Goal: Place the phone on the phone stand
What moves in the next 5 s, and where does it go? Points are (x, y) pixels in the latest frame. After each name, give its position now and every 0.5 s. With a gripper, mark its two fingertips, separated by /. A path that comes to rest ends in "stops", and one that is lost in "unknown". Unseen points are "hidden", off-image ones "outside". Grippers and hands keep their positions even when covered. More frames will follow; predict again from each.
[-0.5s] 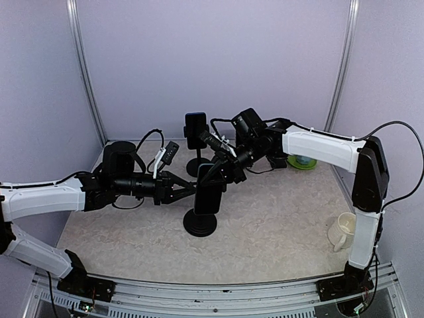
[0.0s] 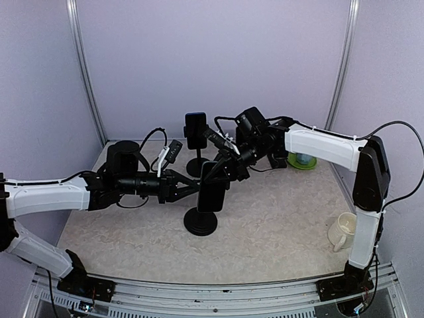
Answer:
black phone: (212, 187) (213, 186) (215, 185) (216, 183) (215, 182) (211, 182) (209, 177) stops
left gripper: (199, 185)/(199, 188) (203, 185)/(202, 189) (207, 186)/(205, 189) (206, 184)/(206, 188) (201, 181)/(202, 185) (199, 182)/(199, 186) (201, 182)/(201, 186) (202, 184)/(202, 187) (201, 182)/(201, 185) (199, 177)/(198, 181) (197, 173)/(196, 177)
right gripper: (205, 180)/(207, 182) (206, 179)/(208, 182) (207, 178)/(210, 181) (209, 176)/(211, 178) (207, 175)/(210, 178) (204, 176)/(206, 179) (202, 172)/(205, 176) stops

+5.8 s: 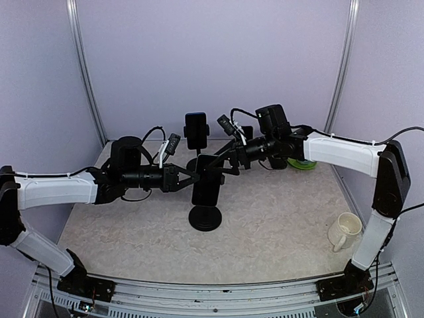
black phone: (207, 180) (195, 180) (174, 164) (157, 147) (148, 136) (148, 132) (148, 134) (147, 138) stops
black round-base phone stand: (206, 203) (192, 203) (174, 187) (159, 170) (153, 158) (153, 153) (156, 155) (154, 159) stops
left gripper: (199, 176)/(199, 179) (186, 176)/(186, 179) (167, 160)/(166, 163) (149, 144)/(148, 147) (141, 133)/(140, 136) (140, 129)/(140, 132) (140, 132)/(140, 135) (138, 136)/(138, 139) (137, 132)/(136, 135) (139, 144)/(135, 146) (144, 170)/(134, 171)
right gripper: (206, 167)/(209, 170) (221, 163)/(219, 175) (232, 165)/(231, 180) (246, 172)/(247, 191) (261, 180)/(263, 202) (271, 190)/(274, 213) (278, 197)/(282, 223) (280, 202)/(285, 228) (280, 202)/(284, 227) (281, 204)/(288, 223) (284, 207)/(297, 216)

